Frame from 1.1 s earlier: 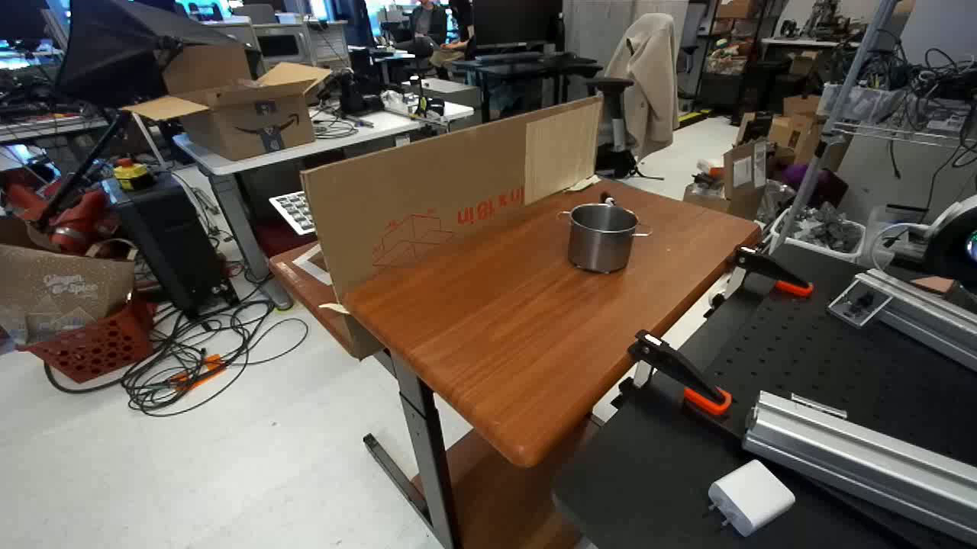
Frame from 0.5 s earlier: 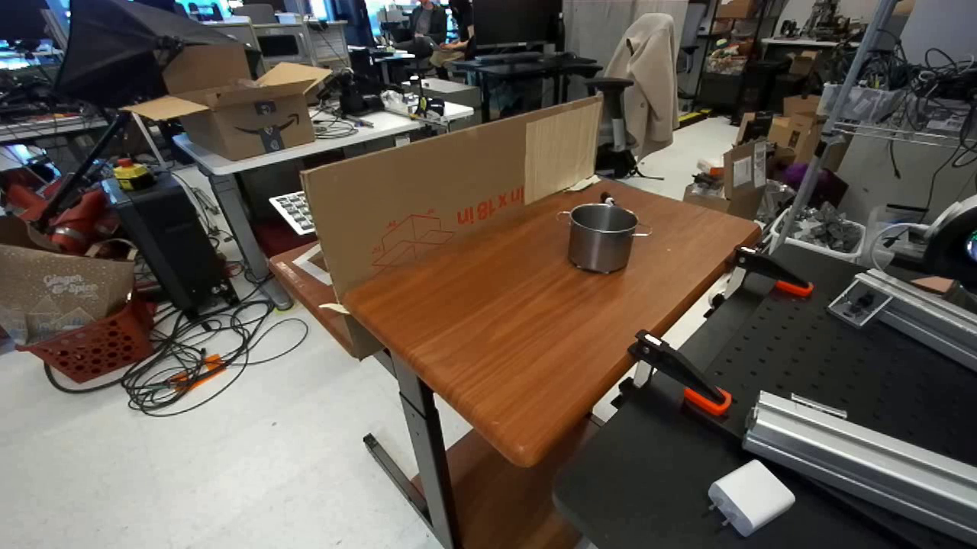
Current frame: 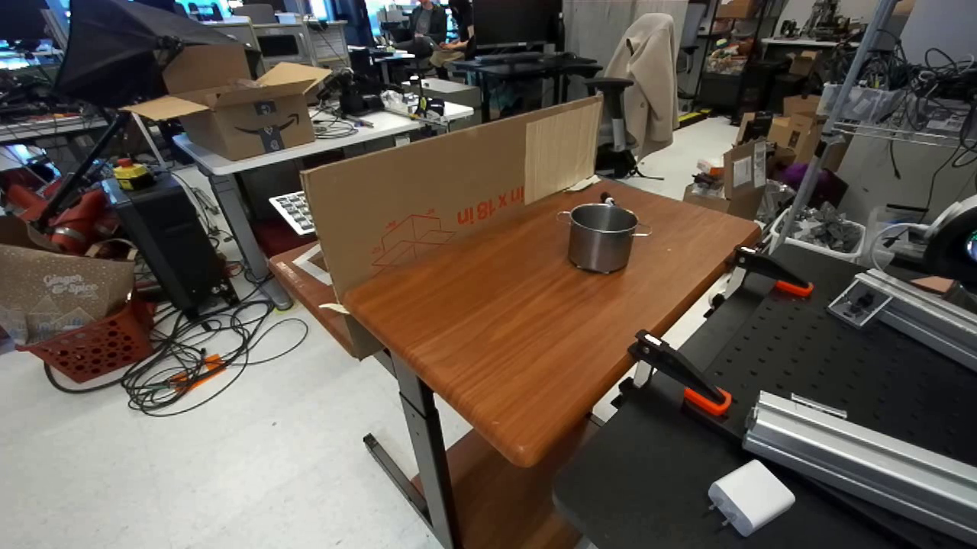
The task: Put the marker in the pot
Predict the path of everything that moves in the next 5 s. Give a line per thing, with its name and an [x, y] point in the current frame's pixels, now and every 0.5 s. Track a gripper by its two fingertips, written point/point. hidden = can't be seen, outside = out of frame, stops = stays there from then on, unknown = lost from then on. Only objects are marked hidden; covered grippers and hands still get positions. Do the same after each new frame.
black and white marker: [617, 209] [617, 209] [617, 209] [617, 209] [617, 209] [617, 209] [617, 208] [617, 202] [618, 197] [617, 191] [610, 184]
gripper: outside outside [692, 58]/[647, 58] [678, 109]/[635, 114] [665, 138]/[625, 146] [653, 170]/[613, 179] [641, 186]/[601, 195] [628, 195]/[602, 201] [615, 196]/[607, 198] [603, 172]/[595, 174] [587, 134]/[579, 135]

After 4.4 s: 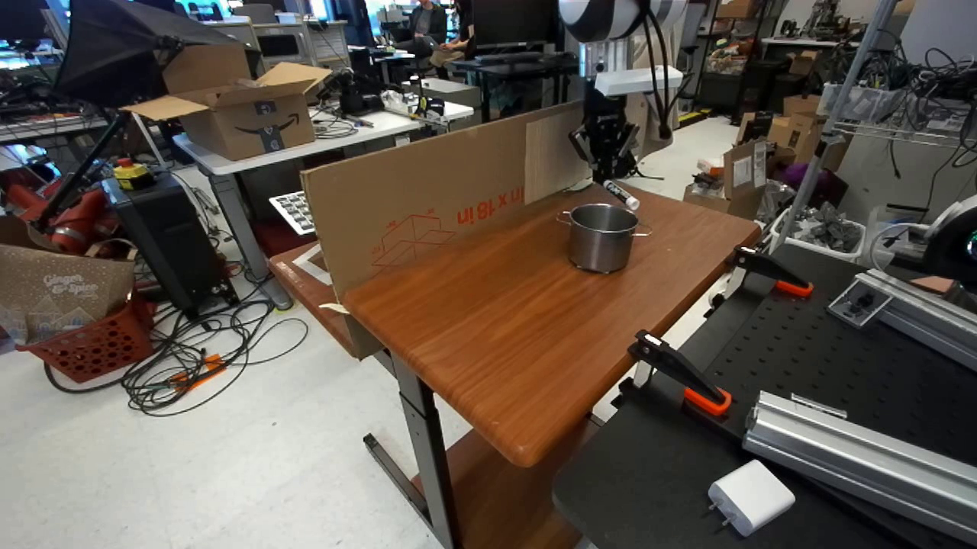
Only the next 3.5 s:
black and white marker: [618, 192] [611, 185] [605, 179] [598, 173] [593, 184] [588, 194] [585, 204] [583, 213]
gripper: [607, 180]/[599, 182] [589, 138]/[581, 139] [583, 139]/[575, 140] [578, 153]/[571, 155] [564, 162]/[557, 164] [565, 172]/[559, 174] [571, 184]/[564, 186] [578, 186]/[561, 192]

